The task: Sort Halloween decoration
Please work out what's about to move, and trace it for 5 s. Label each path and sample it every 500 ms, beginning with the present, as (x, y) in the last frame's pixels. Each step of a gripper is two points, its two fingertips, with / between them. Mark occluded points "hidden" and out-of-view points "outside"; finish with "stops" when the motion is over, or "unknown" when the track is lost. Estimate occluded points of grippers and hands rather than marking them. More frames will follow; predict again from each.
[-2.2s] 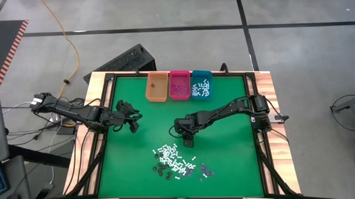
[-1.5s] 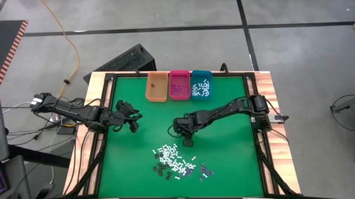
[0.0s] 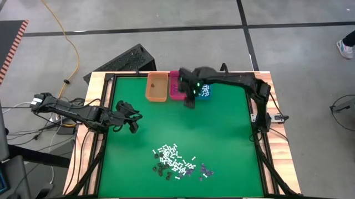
purple toy spider: (202, 165) hidden hidden hidden hidden hidden hidden hidden hidden hidden (180, 131)
robot's right gripper: (186, 106)/(187, 102) (202, 161)/(203, 155) (200, 165)/(202, 158) (200, 167)/(202, 161) (203, 165)/(204, 162) (199, 157)/(199, 157) (193, 143)/(193, 143) (189, 149)/(190, 142) (187, 148)/(188, 140) (191, 145)/(192, 141) (191, 141)/(191, 141)

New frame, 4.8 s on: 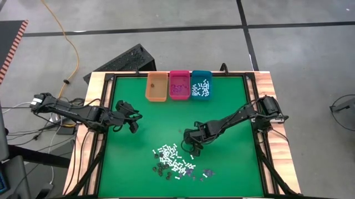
purple toy spider: (180, 131) hidden hidden hidden hidden hidden (180, 88) stops
robot's right gripper: (191, 143)/(191, 143) (179, 134)/(179, 132) (174, 131)/(174, 124) (176, 131)/(176, 129) (176, 128)/(176, 128) (177, 99)/(177, 99) (181, 90)/(183, 86) (196, 139)/(196, 133) (210, 170)/(210, 163) (211, 175)/(210, 168) (209, 173)/(208, 167)

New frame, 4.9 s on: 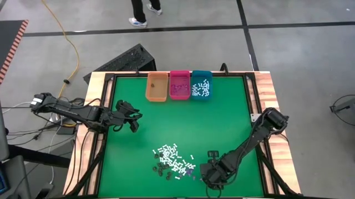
robot's right gripper: (210, 175)/(209, 168) (206, 171)/(206, 166) (208, 168)/(208, 168) (205, 162)/(205, 162) (193, 134)/(193, 134) (181, 92)/(181, 91) (181, 94)/(183, 89) (199, 154)/(200, 148) (202, 168)/(205, 163) (201, 171)/(204, 167) (202, 170)/(204, 169)

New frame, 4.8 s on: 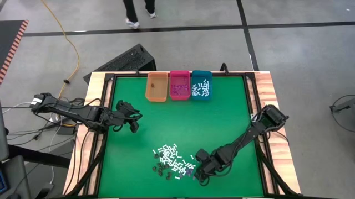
robot's right gripper: (202, 171)/(204, 168) (203, 167)/(203, 167) (201, 159)/(202, 158) (204, 171)/(208, 167) (203, 172)/(207, 169) (205, 169)/(205, 168) (202, 160)/(202, 160) (193, 136)/(193, 135) (199, 163)/(197, 159) (201, 162)/(199, 157) (201, 161)/(199, 156)

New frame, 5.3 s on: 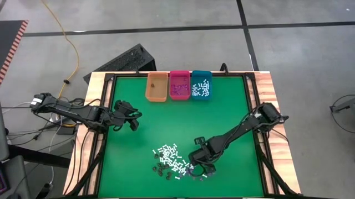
robot's left gripper: (138, 110)/(141, 113) (138, 110)/(141, 113) (138, 110)/(141, 113) (138, 110)/(141, 113) (139, 110)/(141, 113) (139, 110)/(141, 113) (141, 104)/(144, 107) (154, 86)/(156, 90) (173, 84)/(175, 87) (174, 80)/(176, 82) (173, 83)/(174, 85)
robot's right gripper: (200, 158)/(200, 158) (197, 154)/(197, 154) (185, 126)/(185, 126) (182, 86)/(182, 86) (180, 86)/(181, 81) (182, 87)/(183, 80) (182, 86)/(183, 79) (179, 84)/(181, 76) (179, 83)/(181, 76) (179, 84)/(180, 76) (180, 86)/(182, 78)

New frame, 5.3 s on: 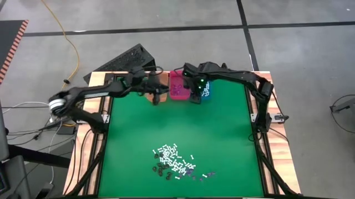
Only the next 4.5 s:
purple toy spider: (212, 173) (212, 173) (212, 173) (212, 173) (212, 173) hidden hidden hidden hidden (184, 87)
robot's left gripper: (169, 88)/(170, 90) (147, 98)/(147, 98) (140, 109)/(140, 109) (143, 112)/(143, 112) (147, 112)/(147, 112) stops
robot's right gripper: (192, 100)/(194, 93) (210, 99)/(211, 93) (209, 129)/(210, 124) (209, 166)/(210, 160) (213, 176)/(214, 168) (212, 176)/(213, 169) (213, 173)/(213, 172) (211, 161)/(211, 161) (195, 126)/(195, 126) (181, 84)/(181, 83)

